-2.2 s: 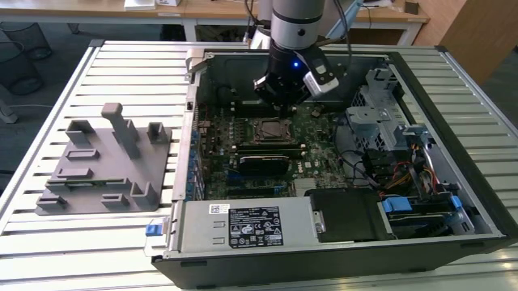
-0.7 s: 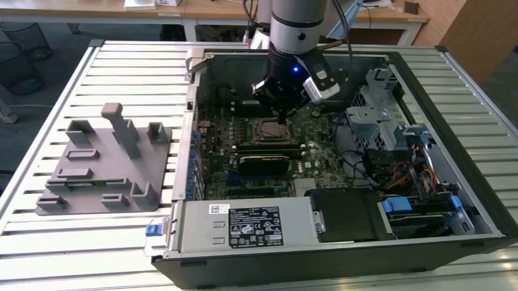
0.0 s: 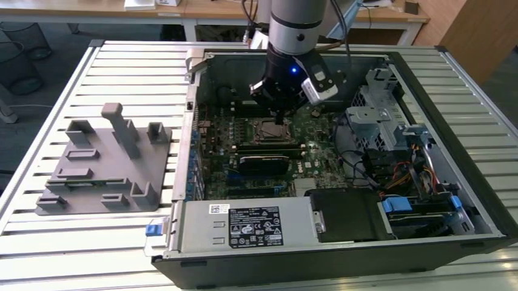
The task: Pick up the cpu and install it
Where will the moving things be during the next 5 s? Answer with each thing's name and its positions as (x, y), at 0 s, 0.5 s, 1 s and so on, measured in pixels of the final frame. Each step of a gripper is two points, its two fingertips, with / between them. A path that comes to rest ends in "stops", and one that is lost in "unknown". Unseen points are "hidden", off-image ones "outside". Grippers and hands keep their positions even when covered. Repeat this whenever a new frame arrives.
gripper: (277, 127)/(277, 127) (277, 130)/(277, 130) (271, 132)/(271, 132) (270, 135)/(270, 135) (267, 138)/(267, 138) (265, 141)/(265, 141) stops

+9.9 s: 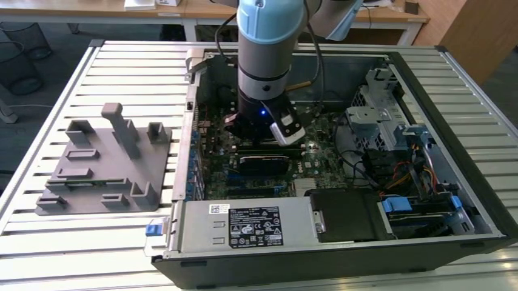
gripper: (255, 150)/(255, 150) (255, 149)/(254, 149) (254, 148)/(254, 148) (254, 147)/(253, 147) (254, 147)/(253, 147) (253, 144)/(253, 144) (253, 143)/(253, 143) (253, 141)/(253, 141) (253, 136)/(253, 136) (254, 133)/(254, 133) (260, 132)/(260, 132)

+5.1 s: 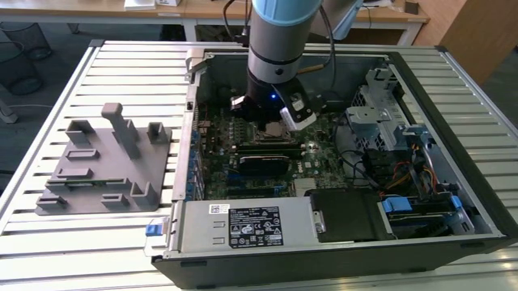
gripper: (261, 132)/(261, 132) (264, 129)/(263, 129) (266, 130)/(266, 130) (267, 133)/(266, 133) (267, 136)/(267, 136) (266, 139)/(265, 139) (262, 142)/(261, 142) (260, 143)/(260, 143) stops

